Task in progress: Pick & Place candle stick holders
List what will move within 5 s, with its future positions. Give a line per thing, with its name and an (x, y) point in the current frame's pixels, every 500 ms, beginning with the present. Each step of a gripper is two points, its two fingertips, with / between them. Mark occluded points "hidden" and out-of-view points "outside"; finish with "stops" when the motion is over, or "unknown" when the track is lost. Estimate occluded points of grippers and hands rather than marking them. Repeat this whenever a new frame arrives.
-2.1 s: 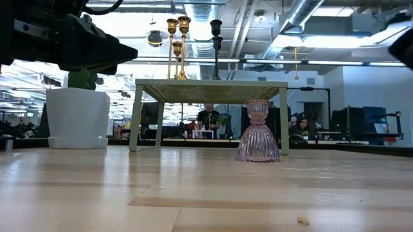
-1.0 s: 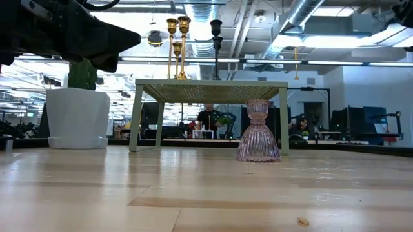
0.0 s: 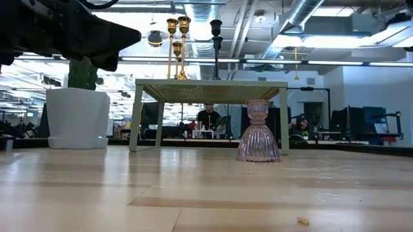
pink ribbed glass candlestick holder: hidden (407, 132) (389, 132) (370, 132) (367, 132) (367, 132) (365, 132) (364, 132) (364, 126) (350, 105) (308, 51)
robot's right gripper: outside outside (343, 86)/(343, 86) (367, 63)/(367, 63) (409, 91)/(409, 91) (407, 115)/(397, 118) (374, 123)/(361, 130) (350, 119)/(343, 123) (348, 110)/(341, 116) (332, 90)/(328, 97) (299, 31)/(297, 40)

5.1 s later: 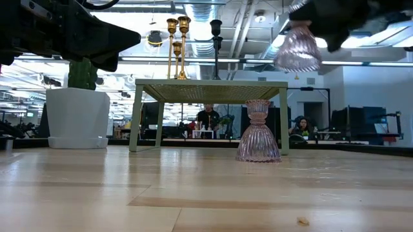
pink ribbed glass candlestick holder: (299, 38) (270, 43) (250, 58) (245, 75) (246, 81) stops
robot's left gripper: (145, 43)/(145, 43) (144, 51)/(144, 50) (144, 52)/(144, 52) (143, 55)/(143, 55) (143, 56)/(143, 56) (143, 56)/(143, 56) (143, 56)/(143, 56) stops
robot's right gripper: (291, 20)/(289, 30) (258, 26)/(259, 32) (241, 51)/(243, 55) (235, 66)/(239, 69) (239, 70)/(243, 72) (239, 70)/(244, 73) (240, 64)/(246, 67) (273, 37)/(273, 47) (309, 44)/(304, 53) (305, 84)/(303, 89) (288, 107)/(284, 114)

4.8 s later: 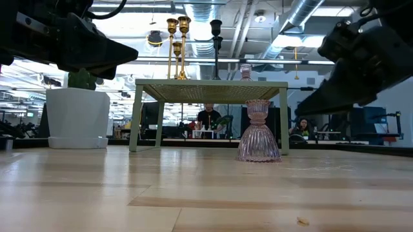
pink ribbed glass candlestick holder: (258, 131) (252, 131) (250, 130) (251, 116) (255, 84) (256, 48) (255, 67) (254, 68) stops
robot's right gripper: (300, 109)/(297, 113) (261, 110)/(262, 118) (240, 114)/(245, 120) (240, 111)/(242, 115) (251, 57)/(252, 65) (248, 34)/(251, 40) (247, 54)/(251, 57) (247, 57)/(251, 61) (246, 57)/(251, 62) (245, 55)/(252, 61) (270, 37)/(271, 44)

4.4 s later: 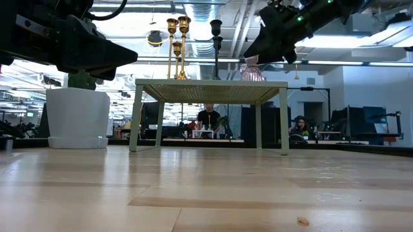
robot's left gripper: (142, 62)/(142, 61) (142, 61)/(142, 61) (124, 3)/(124, 3) (116, 2)/(116, 1) (142, 6)/(142, 6) (131, 4)/(131, 4) (126, 5)/(126, 5) (127, 8)/(127, 7) (127, 9)/(127, 9) (127, 49)/(127, 49) (120, 51)/(119, 51)
robot's right gripper: (245, 56)/(251, 62) (262, 40)/(264, 47) (290, 25)/(289, 25) (307, 6)/(307, 6) (314, 3)/(314, 3) outside outside (339, 9)/(339, 9) (332, 46)/(332, 46) (332, 50)/(332, 50) (332, 50)/(332, 50)

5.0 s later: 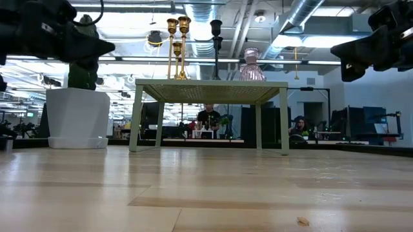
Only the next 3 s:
robot's left gripper: (120, 51)/(119, 51) (115, 63)/(114, 63) (117, 71)/(116, 70) stops

